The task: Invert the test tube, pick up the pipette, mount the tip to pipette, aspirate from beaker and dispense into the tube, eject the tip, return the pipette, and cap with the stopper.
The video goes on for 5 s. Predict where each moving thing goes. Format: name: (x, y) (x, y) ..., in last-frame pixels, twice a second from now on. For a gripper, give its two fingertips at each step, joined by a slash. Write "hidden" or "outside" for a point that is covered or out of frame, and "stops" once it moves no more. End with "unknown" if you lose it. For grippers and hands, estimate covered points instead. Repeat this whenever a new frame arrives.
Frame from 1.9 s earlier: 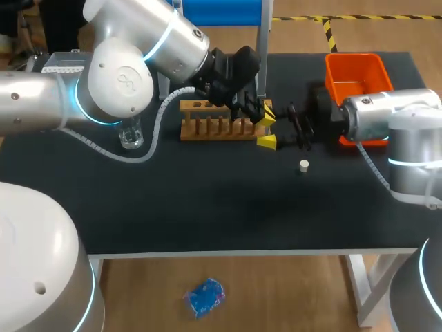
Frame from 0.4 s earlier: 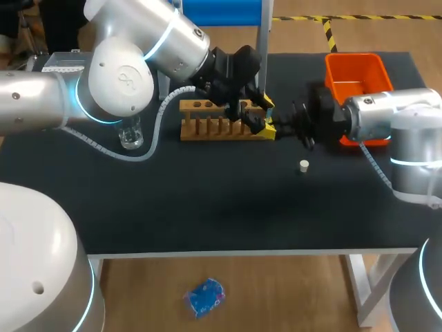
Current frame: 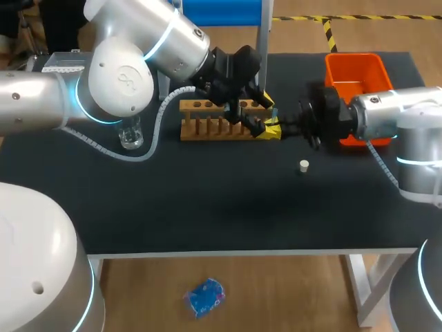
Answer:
robot's left gripper: (273, 107)/(275, 134) (273, 107)/(275, 134) (272, 107)/(275, 133) (233, 103)/(240, 117) (227, 100)/(240, 124) (196, 80)/(217, 99) (176, 76)/(204, 91) (176, 74)/(205, 90) (151, 57)/(182, 72) (130, 47)/(160, 63) (132, 40)/(161, 57)

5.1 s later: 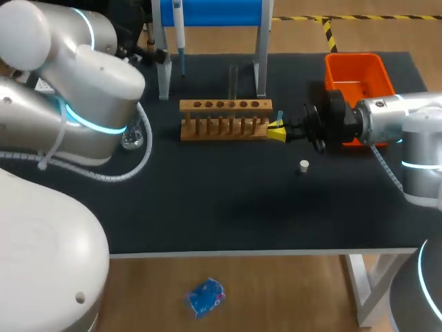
robot's left gripper: (135, 34)/(164, 51) (143, 16)/(171, 28) (157, 10)/(185, 19) (162, 14)/(192, 20) (159, 12)/(190, 16) (162, 10)/(193, 12) (164, 13)/(195, 14) (171, 13)/(190, 14) (164, 13)/(195, 15) stops

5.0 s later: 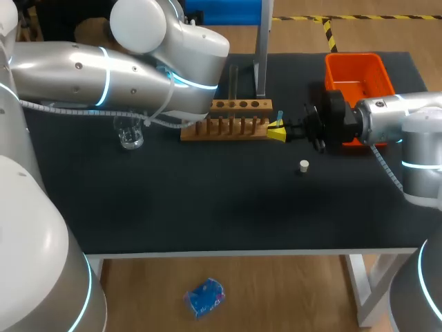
white and blue pipette: hidden hidden hidden hidden hidden (168, 15) (172, 11) (169, 10) (171, 11) (162, 17) (165, 27)
robot's left gripper: (165, 11)/(196, 13) (173, 13)/(187, 13) (175, 12)/(184, 12) outside outside outside outside outside outside outside/(166, 3) (163, 4)/(167, 12)

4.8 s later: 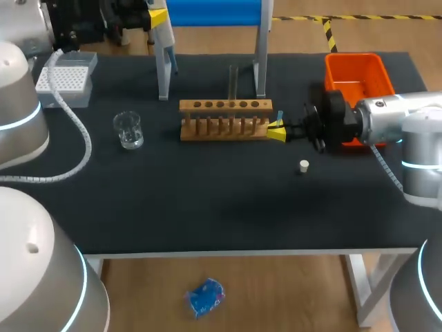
blue pipette tip: (278, 121) (278, 121) (278, 121) (278, 121) (278, 121) (278, 121) (278, 121) (278, 121) (272, 122) (256, 121) (251, 120)
white and blue pipette: (162, 24) (171, 30) (205, 46) (208, 46) (210, 47) (222, 43) (236, 37) (244, 38) stops
robot's left gripper: (163, 2)/(166, 10) (172, 8)/(175, 16) (210, 25)/(211, 33) (216, 24)/(218, 32) (216, 25)/(217, 33) (221, 20)/(222, 28) (243, 16)/(244, 24) (252, 17)/(253, 24) stops
robot's right gripper: (265, 133)/(265, 131) (265, 133)/(265, 131) (265, 133)/(265, 131) (265, 133)/(265, 131) (265, 133)/(265, 131) (265, 133)/(265, 131) (265, 133)/(265, 131) (265, 133)/(265, 131) (264, 135)/(263, 133) (243, 131)/(242, 129) (238, 130)/(238, 129)

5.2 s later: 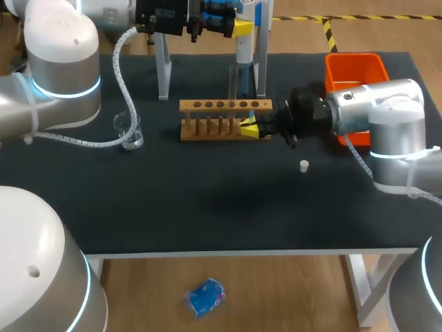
blue pipette tip: (251, 120) (246, 118) (245, 114) (244, 111) (244, 107) (242, 104) stops
robot's right gripper: (238, 130)/(238, 129) (234, 127)/(233, 126) (231, 123)/(231, 122) (231, 120)/(230, 118) (232, 115)/(231, 114) (230, 112)/(230, 110) (229, 109)/(229, 108) (230, 113)/(230, 112) stops

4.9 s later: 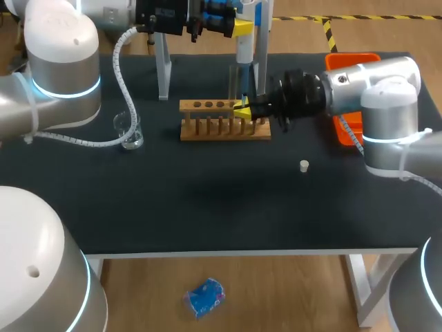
blue pipette tip: (243, 104) (243, 103) (244, 103) (245, 103) (245, 101) (243, 99) (243, 98) (243, 98) (242, 97) stops
robot's right gripper: (231, 112)/(231, 111) (230, 111)/(230, 109) (231, 110)/(231, 109) (231, 112)/(231, 110) (233, 110)/(233, 109) (232, 107)/(232, 106) (231, 105)/(230, 104) (232, 107)/(230, 97) (236, 115)/(229, 90) (234, 106)/(232, 100) (233, 101)/(233, 99)

